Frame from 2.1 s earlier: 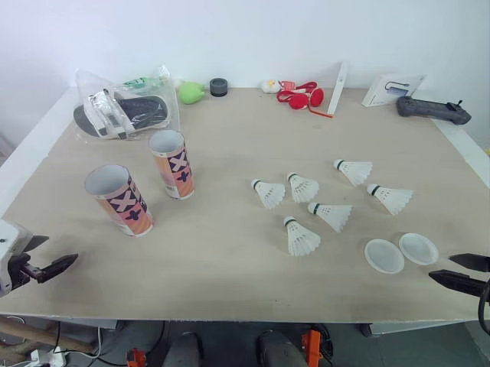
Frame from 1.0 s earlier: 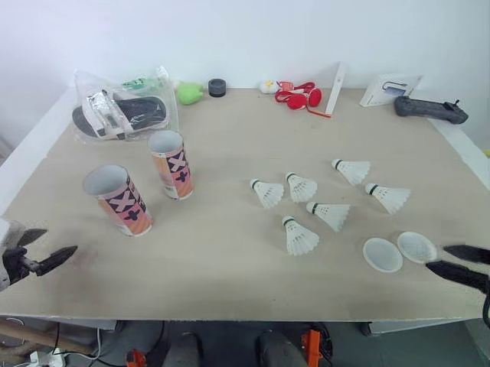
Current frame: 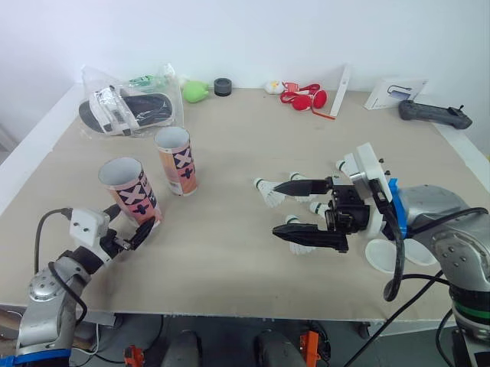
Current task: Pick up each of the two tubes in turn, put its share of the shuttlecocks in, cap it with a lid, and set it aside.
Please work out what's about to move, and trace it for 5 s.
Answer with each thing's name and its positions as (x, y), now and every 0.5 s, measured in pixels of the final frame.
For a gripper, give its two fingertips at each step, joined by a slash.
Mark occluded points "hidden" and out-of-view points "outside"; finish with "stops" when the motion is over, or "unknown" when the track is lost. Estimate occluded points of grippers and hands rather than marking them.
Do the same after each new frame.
pink and orange patterned tube: (132, 194) (126, 188) (127, 189) (149, 197) (172, 205) (185, 210) (187, 209) (193, 209) stops
white shuttlecock: (301, 236) (301, 236) (301, 236) (301, 236) (301, 236) (303, 235) (298, 225) (281, 205) (246, 182) (224, 189) hidden
left gripper: (155, 216)/(124, 203) (159, 200)/(129, 192) (161, 197)/(131, 191) (168, 215)/(146, 201) (176, 232)/(160, 212) (181, 242)/(170, 218) (185, 241)/(172, 217) (191, 241)/(178, 216) (193, 241)/(179, 216) stops
right gripper: (272, 231)/(273, 189) (267, 233)/(269, 191) (263, 226)/(267, 186) (266, 242)/(280, 209) (270, 259)/(294, 233) (271, 258)/(301, 241) (269, 234)/(296, 226) (273, 216)/(283, 213) (244, 198)/(253, 190) (231, 201)/(241, 176) (241, 199)/(257, 164)

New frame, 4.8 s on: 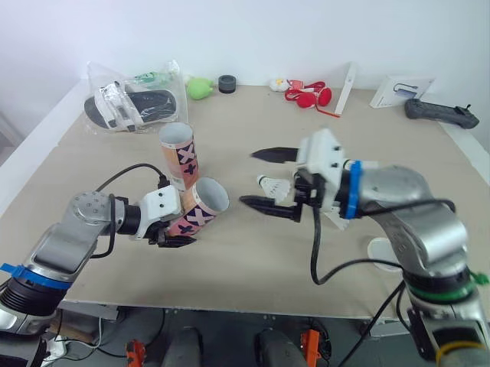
pink and orange patterned tube: (197, 208) (196, 208) (195, 208) (195, 208) (196, 208) (199, 207) (204, 207) (205, 208) stops
white shuttlecock: (269, 191) (269, 191) (254, 189) (239, 180) (231, 175) hidden hidden hidden hidden hidden hidden
white shuttlecock: (333, 213) (333, 213) (333, 213) (333, 213) (333, 213) (333, 213) (333, 213) (333, 213) (331, 216) (299, 224) (256, 176)
left gripper: (197, 240)/(183, 216) (196, 240)/(182, 216) (196, 240)/(182, 216) (197, 240)/(183, 216) (198, 239)/(183, 216) (200, 239)/(187, 215) (204, 238)/(190, 214) (205, 240)/(191, 215) (204, 241)/(191, 216) (205, 242)/(191, 217) (209, 241)/(195, 217)
right gripper: (239, 199)/(250, 154) (244, 198)/(266, 178) (240, 196)/(256, 189) (233, 190)/(242, 184) (228, 190)/(237, 180) (242, 200)/(256, 166) (330, 228)/(356, 206) (329, 229)/(355, 215) (303, 221)/(329, 216) (283, 230)/(292, 227) (243, 192)/(253, 182)

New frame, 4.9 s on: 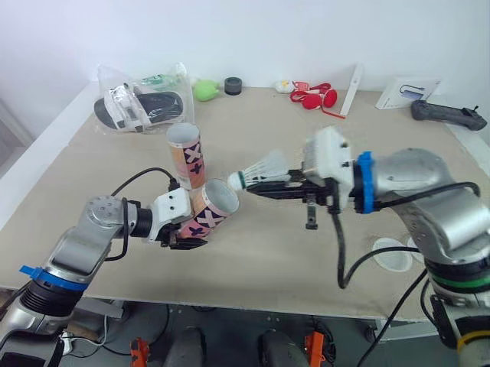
pink and orange patterned tube: (207, 209) (209, 209) (210, 209) (209, 207) (208, 206) (209, 205) (223, 198) (244, 193) (252, 202) stops
white shuttlecock: (262, 174) (231, 187) (217, 200) hidden hidden hidden (227, 186) (245, 179) (253, 190) stops
white round plastic lid: (385, 255) (385, 255) (385, 255) hidden hidden hidden (385, 255) (386, 253) (389, 250) (368, 227) (309, 185)
left gripper: (208, 242)/(194, 217) (210, 241)/(196, 217) (211, 240)/(197, 216) (212, 239)/(197, 215) (213, 239)/(198, 214) (215, 238)/(200, 214) (234, 230)/(216, 208) (262, 220)/(241, 202) (272, 223)/(250, 208) stops
right gripper: (246, 189)/(256, 182) (230, 204)/(241, 180) (237, 181)/(231, 157) (219, 197)/(216, 187) (211, 204)/(209, 200) (216, 189)/(213, 184) (274, 183)/(271, 162) (362, 219)/(357, 179) (386, 249)/(376, 217) (362, 217)/(361, 210) (300, 170)/(301, 166)

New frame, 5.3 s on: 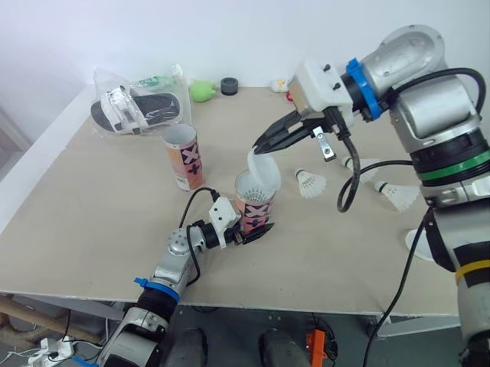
white round plastic lid: (264, 170) (259, 179) (260, 177) (266, 171) (268, 172) (264, 176) (262, 179) (263, 180) stops
right gripper: (254, 153)/(253, 147) (249, 164)/(247, 158) (252, 161)/(250, 155) (257, 154)/(255, 149) (256, 160)/(254, 154) (252, 163)/(250, 157) (251, 166)/(248, 159) (256, 170)/(249, 159) (261, 174)/(250, 159) (260, 178)/(250, 164) (256, 183)/(249, 173)

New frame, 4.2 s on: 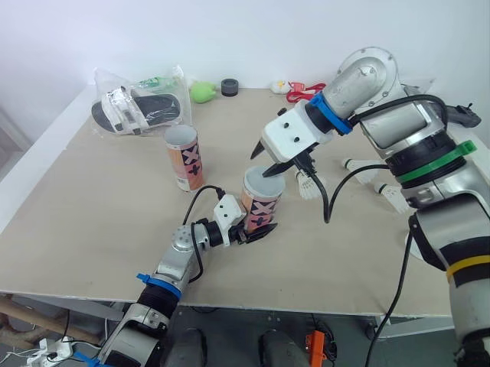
pink and orange patterned tube: (261, 201) (261, 201) (261, 202) (260, 202) (257, 206) (253, 209) (241, 204) (230, 200) (283, 174) hidden (488, 223)
white round plastic lid: (264, 182) (264, 183) (263, 183) (262, 184) (258, 187) (255, 190) (242, 185) (230, 180) (290, 150) hidden hidden
left gripper: (278, 223)/(256, 207) (278, 223)/(256, 207) (277, 223)/(256, 207) (274, 225)/(254, 208) (260, 235)/(244, 212) (247, 245)/(234, 216) (230, 238)/(215, 208) (218, 233)/(202, 203) (234, 221)/(218, 192) (291, 210)/(273, 177) (319, 219)/(299, 184)
right gripper: (263, 175)/(250, 159) (259, 180)/(250, 168) (255, 184)/(249, 177) (253, 193)/(252, 187) (261, 218)/(270, 202) (269, 243)/(287, 217) (240, 236)/(261, 211) (220, 229)/(242, 209) (264, 203)/(286, 192) (427, 185)/(446, 179) (473, 217)/(488, 211)

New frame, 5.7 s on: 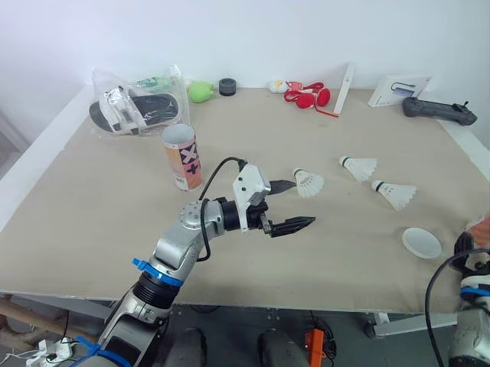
pink and orange patterned tube: (177, 158) (177, 158) (177, 158) (185, 152) (190, 147) (189, 145) (191, 148) (196, 177) (202, 182) (205, 183) (206, 185)
white shuttlecock: (307, 184) (307, 184) (307, 184) (307, 184) (307, 184) (307, 184) (307, 184) (306, 180) (292, 174) (256, 171) (247, 144)
left gripper: (316, 218)/(296, 184) (262, 214)/(239, 192) (195, 198)/(163, 192) (203, 178)/(174, 172) (209, 164)/(181, 158) (210, 159)/(182, 154) (201, 175)/(182, 158) (196, 207)/(183, 185) (200, 212)/(188, 190) (204, 213)/(191, 190) (204, 215)/(192, 192)
right gripper: (463, 232)/(488, 226) (354, 223)/(388, 209) (271, 213)/(285, 181) (264, 209)/(280, 179) (261, 205)/(280, 177) (263, 200)/(286, 175) (290, 206)/(322, 196) (276, 185)/(307, 178) (270, 170)/(291, 168) (247, 178)/(256, 176) (243, 160)/(252, 151)

